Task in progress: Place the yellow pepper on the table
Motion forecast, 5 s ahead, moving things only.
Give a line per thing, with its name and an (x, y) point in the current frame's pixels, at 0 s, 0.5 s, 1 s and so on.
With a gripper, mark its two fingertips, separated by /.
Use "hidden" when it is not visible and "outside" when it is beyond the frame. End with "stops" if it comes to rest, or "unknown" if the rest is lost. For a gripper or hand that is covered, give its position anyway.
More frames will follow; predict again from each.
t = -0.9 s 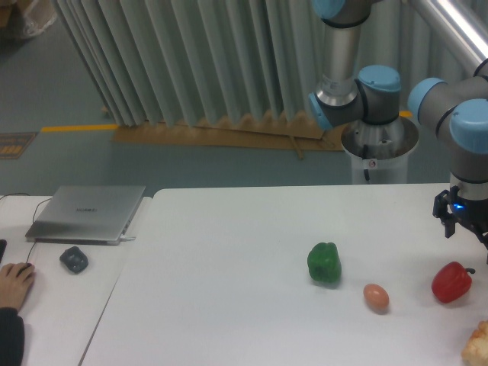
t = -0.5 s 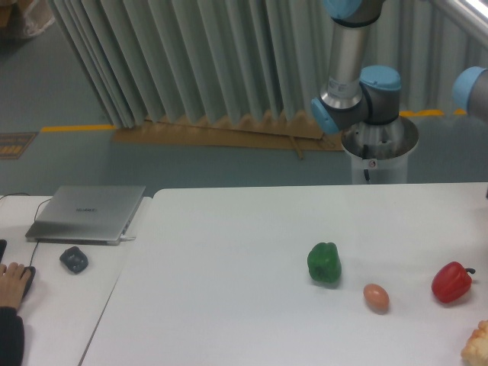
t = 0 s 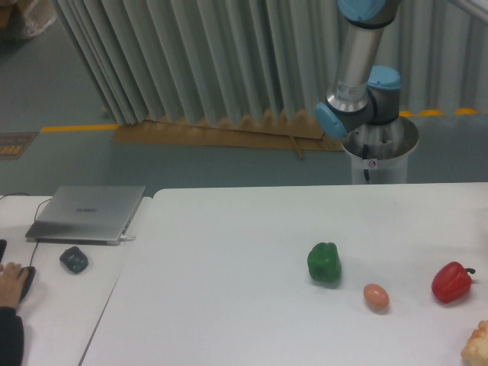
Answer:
yellow bell pepper: hidden hidden hidden hidden hidden hidden hidden hidden hidden (458, 235) (439, 250)
gripper: outside outside outside outside outside outside outside outside outside outside/(476, 217) (451, 249)/(433, 241)

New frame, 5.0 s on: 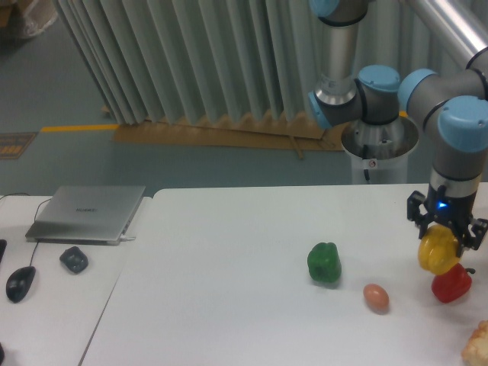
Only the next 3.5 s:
yellow bell pepper: (439, 250) (434, 279) (443, 286) (434, 283) (418, 280) (409, 282) (414, 287) (414, 287)
gripper: (451, 249)/(433, 241) (446, 277)/(429, 271) (454, 283)/(436, 277) (457, 284)/(440, 278) (426, 277)/(411, 270) (421, 276)/(397, 266) (427, 278)/(390, 260) (441, 245)/(402, 227)

